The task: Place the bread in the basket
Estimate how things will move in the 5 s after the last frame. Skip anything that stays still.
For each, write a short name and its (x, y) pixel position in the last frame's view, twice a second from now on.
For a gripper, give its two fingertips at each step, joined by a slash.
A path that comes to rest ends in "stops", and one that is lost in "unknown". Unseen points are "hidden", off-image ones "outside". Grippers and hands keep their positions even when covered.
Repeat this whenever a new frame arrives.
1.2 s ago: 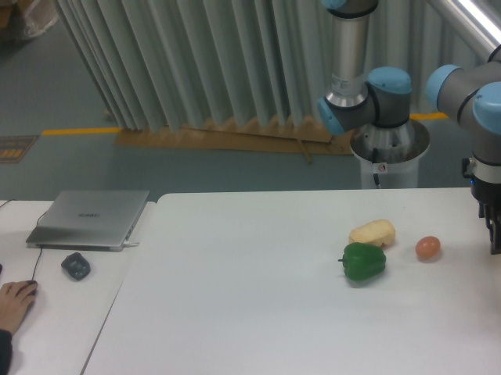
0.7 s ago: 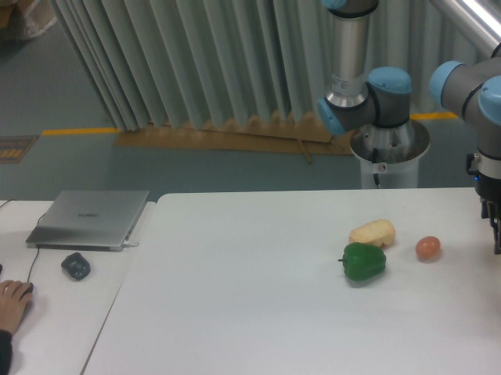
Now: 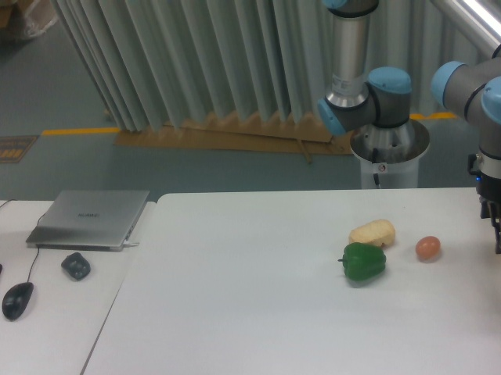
pale yellow bread roll: (373, 234) (373, 234) (373, 234) (373, 234) (373, 234) (373, 234) (373, 234) (373, 234) (384, 221) hidden hidden
gripper: outside/(486, 219) (496, 253)/(478, 220) (444, 252)/(424, 221) (404, 234)/(383, 206) (401, 223)/(380, 196) (389, 232)/(367, 206) (389, 244)/(367, 219) (384, 239)/(375, 228) (393, 221)/(385, 213) (494, 199)/(483, 192) outside

